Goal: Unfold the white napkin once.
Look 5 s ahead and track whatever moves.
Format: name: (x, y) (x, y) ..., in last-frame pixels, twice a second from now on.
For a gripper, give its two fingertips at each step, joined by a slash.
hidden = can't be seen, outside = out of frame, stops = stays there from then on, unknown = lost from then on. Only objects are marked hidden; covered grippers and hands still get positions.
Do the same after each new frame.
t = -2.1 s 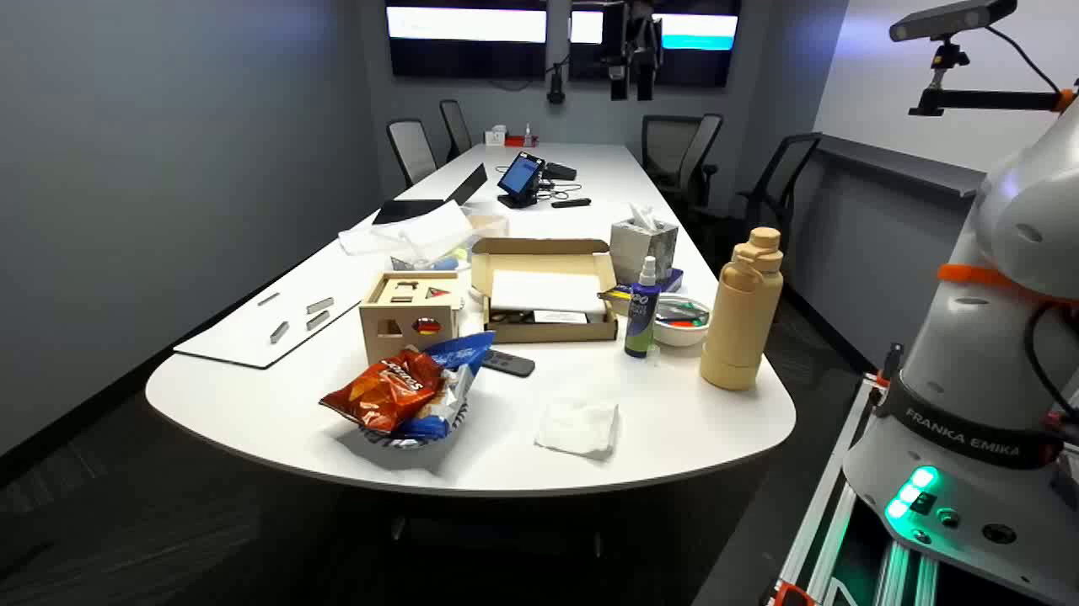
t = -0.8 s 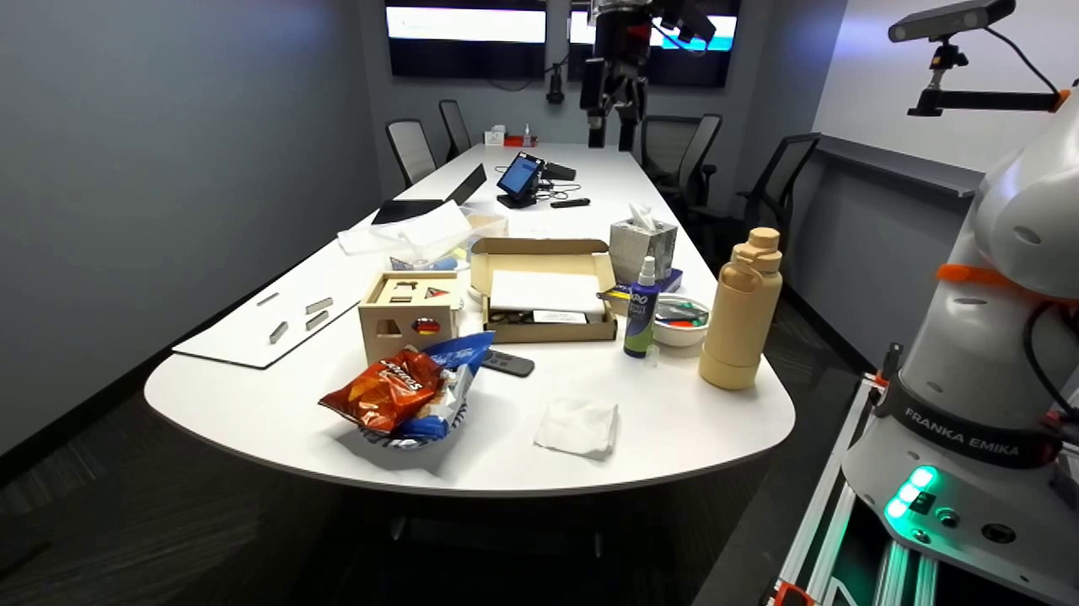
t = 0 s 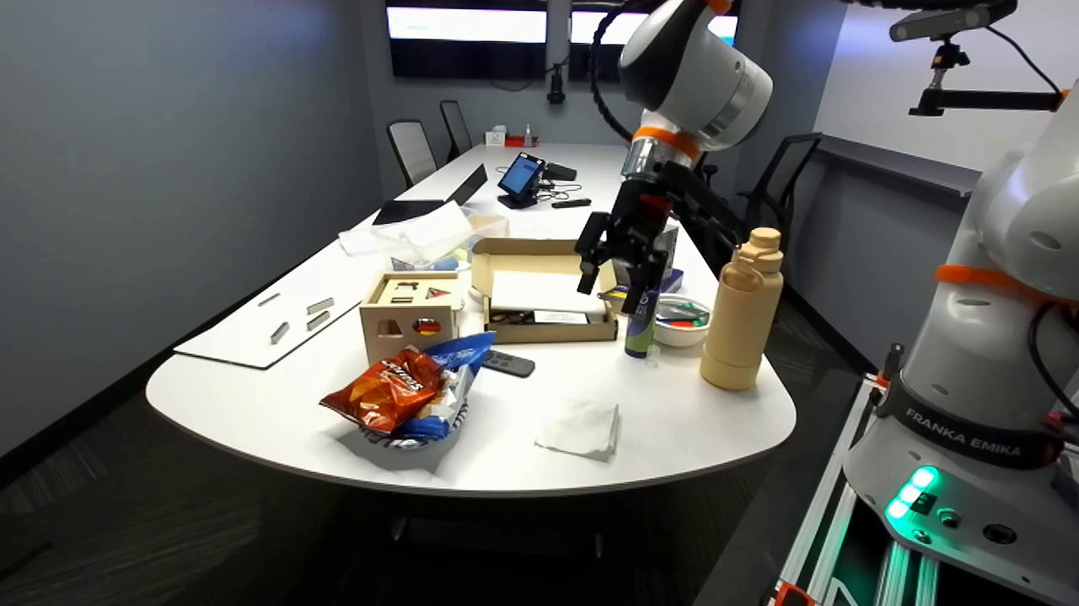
gripper: (627, 313)/(587, 296) (614, 351)/(566, 328) (612, 367)/(562, 345) (590, 348)/(542, 326) (588, 356)/(540, 334) (581, 383)/(531, 356) (582, 418)/(532, 387) (589, 435)/(539, 399) (613, 443)/(563, 406) (617, 438)/(567, 403) (615, 432)/(565, 398)

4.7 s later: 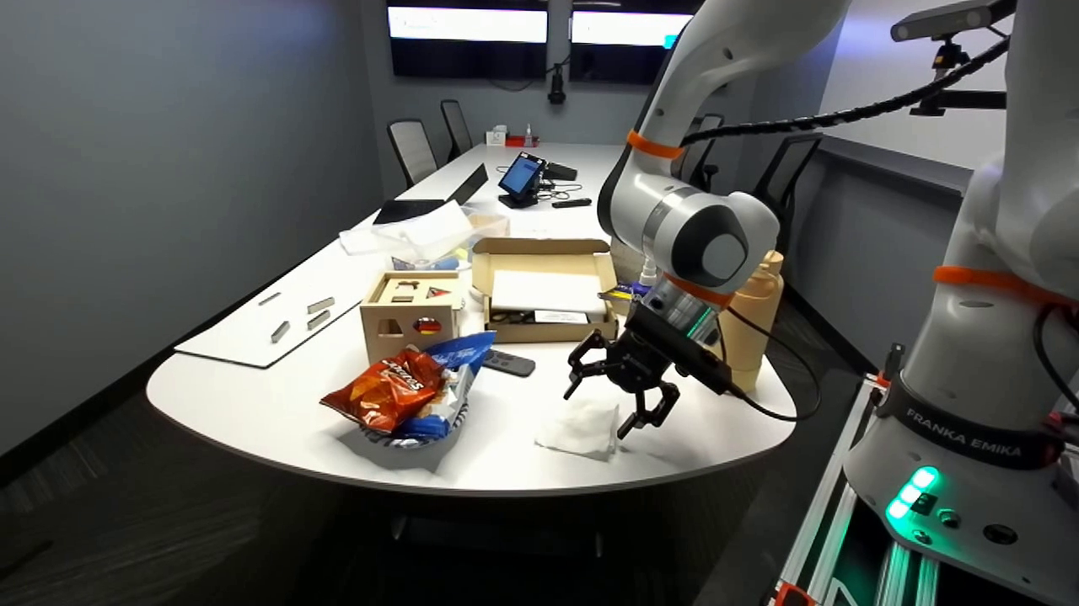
white napkin: (577, 426) (575, 426) (575, 426) (575, 426) (570, 426) (565, 426) (559, 426) (552, 425) (547, 424) (542, 421) (542, 416)
gripper: (618, 436)/(567, 401) (610, 429)/(561, 395) (604, 423)/(555, 390) (605, 423)/(556, 390) (599, 425)/(549, 393) (592, 423)/(543, 391) (589, 433)/(546, 407) (571, 431)/(556, 423) (564, 430)/(563, 430) (555, 422)/(554, 422) (560, 407)/(560, 407)

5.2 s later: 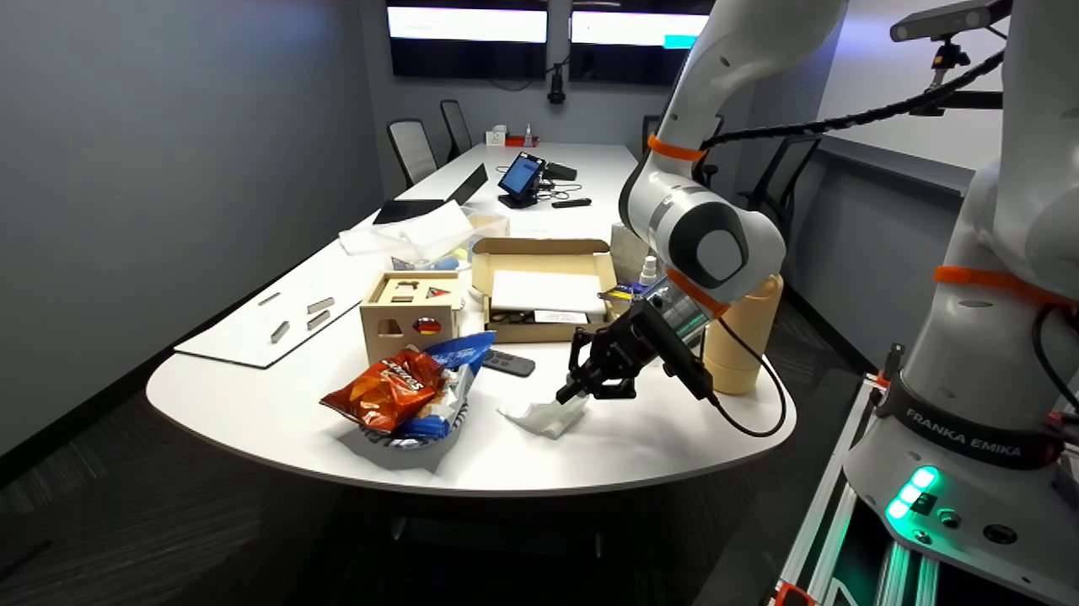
white napkin: (543, 414) (538, 403) (541, 391) (549, 379) (552, 371) (543, 374) (535, 376) (536, 371) (538, 365) stops
gripper: (559, 402)/(559, 401) (541, 384)/(541, 384) (547, 350)/(547, 350) (553, 339)/(553, 339) (554, 343)/(554, 343) (541, 349)/(541, 349) (522, 346)/(521, 346) (520, 338)/(519, 337) (531, 333)/(530, 332) (536, 331)/(536, 331) (540, 332)/(540, 332)

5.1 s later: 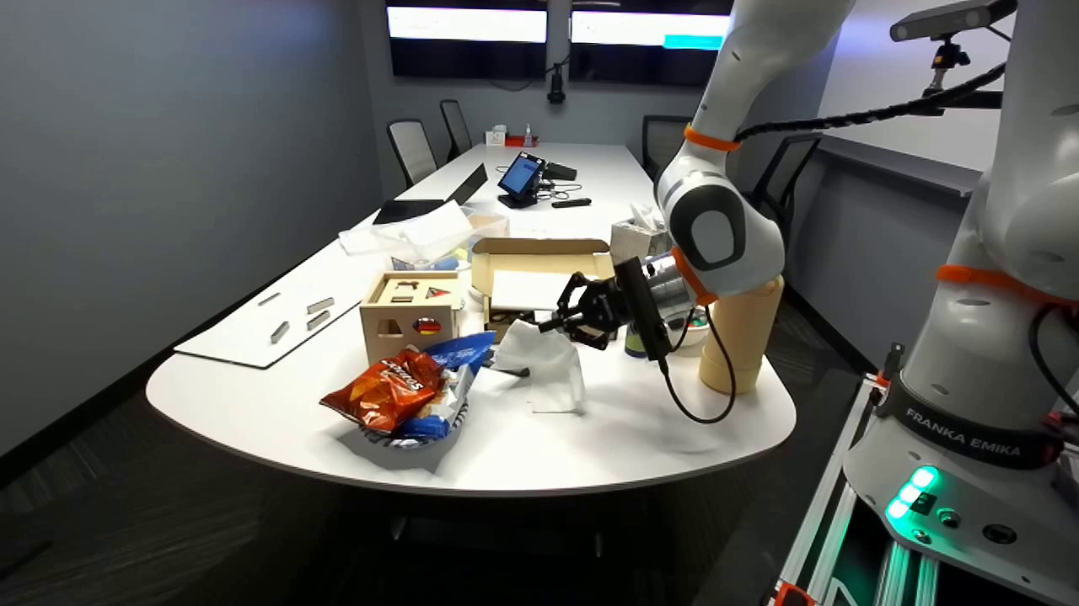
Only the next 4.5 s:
gripper: (540, 331)/(539, 331) (541, 318)/(541, 317) (534, 321)/(533, 320) (524, 322)/(523, 321) (534, 320)/(534, 320) (551, 322)/(551, 322) (548, 335)/(548, 335) (552, 344)/(541, 330) (567, 351)/(537, 316) (588, 345)/(546, 310)

